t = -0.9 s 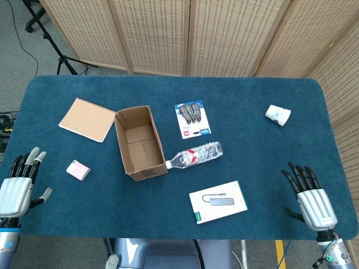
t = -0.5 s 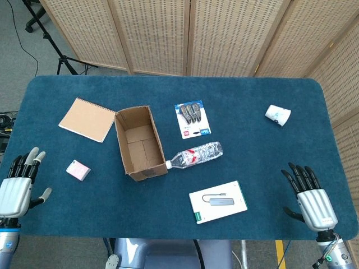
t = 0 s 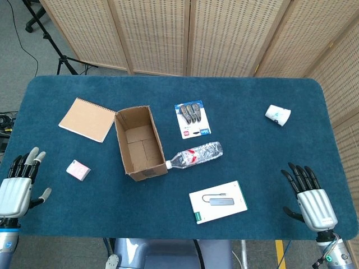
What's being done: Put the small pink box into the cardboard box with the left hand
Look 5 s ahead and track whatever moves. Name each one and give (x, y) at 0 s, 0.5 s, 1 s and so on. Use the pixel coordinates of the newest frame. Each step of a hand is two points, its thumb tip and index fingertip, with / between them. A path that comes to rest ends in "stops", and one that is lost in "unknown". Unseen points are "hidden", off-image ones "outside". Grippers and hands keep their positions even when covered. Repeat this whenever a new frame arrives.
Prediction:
small pink box: (78, 170) (78, 170) (78, 170) (78, 170) (78, 170) (78, 170) (78, 170) (79, 171) (78, 170) (67, 149) (92, 137)
left robot hand: (49, 189)/(44, 153) (50, 186)/(45, 149) (55, 179)/(57, 152) (61, 177)/(67, 155) (66, 179)/(74, 157) (72, 180)/(81, 159) (73, 182)/(83, 161) (74, 180)/(82, 163) (73, 178)/(81, 160) (63, 158)/(70, 138) (91, 146)/(94, 125)

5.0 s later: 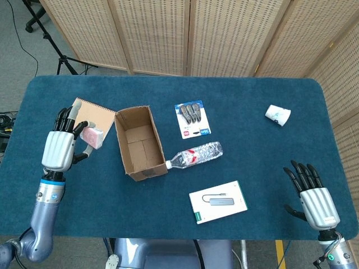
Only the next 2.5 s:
small pink box: (92, 137) (116, 130) (136, 126) (139, 133) stops
left robot hand: (91, 146)/(94, 125) (114, 139)/(118, 118) (132, 135)/(137, 115) (131, 134)/(132, 101) (88, 153)/(86, 113) (52, 187)/(49, 149)

